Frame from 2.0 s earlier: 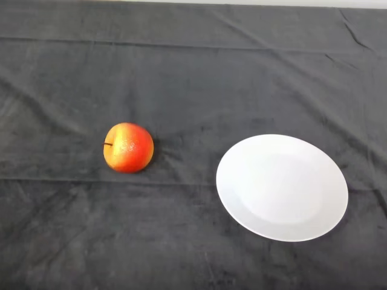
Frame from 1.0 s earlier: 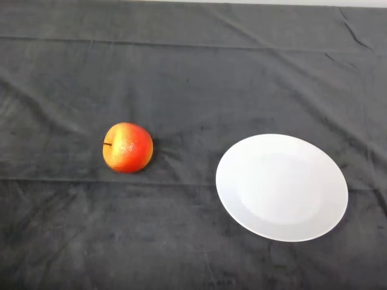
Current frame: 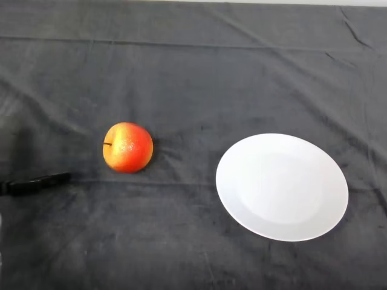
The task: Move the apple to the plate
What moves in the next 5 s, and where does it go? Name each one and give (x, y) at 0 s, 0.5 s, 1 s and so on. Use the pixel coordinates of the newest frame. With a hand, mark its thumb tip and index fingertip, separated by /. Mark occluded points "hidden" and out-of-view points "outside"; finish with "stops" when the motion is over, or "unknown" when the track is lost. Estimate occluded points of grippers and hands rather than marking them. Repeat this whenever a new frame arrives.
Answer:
red and yellow apple: (128, 147) (128, 147) (128, 147) (136, 152) (141, 148) (154, 137) (200, 136) (246, 140) (268, 173) (272, 179) (276, 166)
black robot hand: (70, 176)/(0, 92) (115, 186)/(47, 95) (142, 192)/(98, 93) (152, 190)/(146, 119) (155, 179)/(156, 123) (163, 171)/(171, 113) (201, 172)/(220, 114) (240, 176)/(275, 122) (254, 205)/(300, 159) (256, 211)/(304, 168) (250, 214)/(308, 118)

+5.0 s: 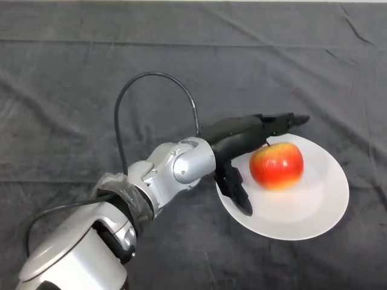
red and yellow apple: (276, 166) (272, 158) (271, 175) (256, 188) (269, 176) (272, 166) (276, 157) (267, 161) (270, 169) (266, 162) (269, 156)
black robot hand: (250, 214)/(308, 118) (237, 190)/(278, 80) (216, 164)/(238, 37) (170, 140)/(164, 2) (126, 158)/(85, 35) (88, 141)/(16, 27) (57, 159)/(0, 57) (2, 167)/(0, 79) outside outside outside

